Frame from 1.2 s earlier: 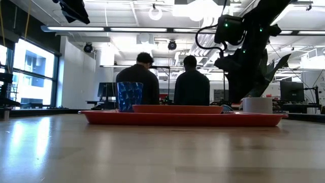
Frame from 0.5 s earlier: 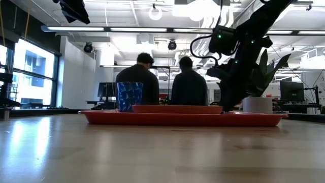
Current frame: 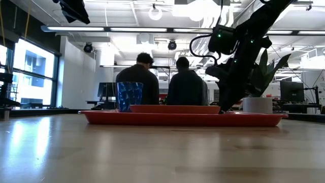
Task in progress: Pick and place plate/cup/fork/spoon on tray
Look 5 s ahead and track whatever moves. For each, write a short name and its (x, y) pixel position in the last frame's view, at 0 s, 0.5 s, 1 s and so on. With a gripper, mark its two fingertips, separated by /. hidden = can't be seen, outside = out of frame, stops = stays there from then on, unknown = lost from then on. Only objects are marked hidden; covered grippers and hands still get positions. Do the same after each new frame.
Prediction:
robot's left gripper: (89, 23)/(88, 18) (89, 20)/(87, 15) (89, 16)/(86, 10) (88, 20)/(85, 14) (85, 39)/(81, 34) (82, 48)/(78, 43) stops
robot's right gripper: (219, 109)/(223, 110) (213, 89)/(216, 90) (190, 36)/(192, 39) (178, 1)/(179, 5) outside/(179, 3) outside outside/(240, 3) (254, 33)/(251, 38) (260, 47)/(257, 50) (262, 53)/(259, 57) (262, 56)/(259, 59)

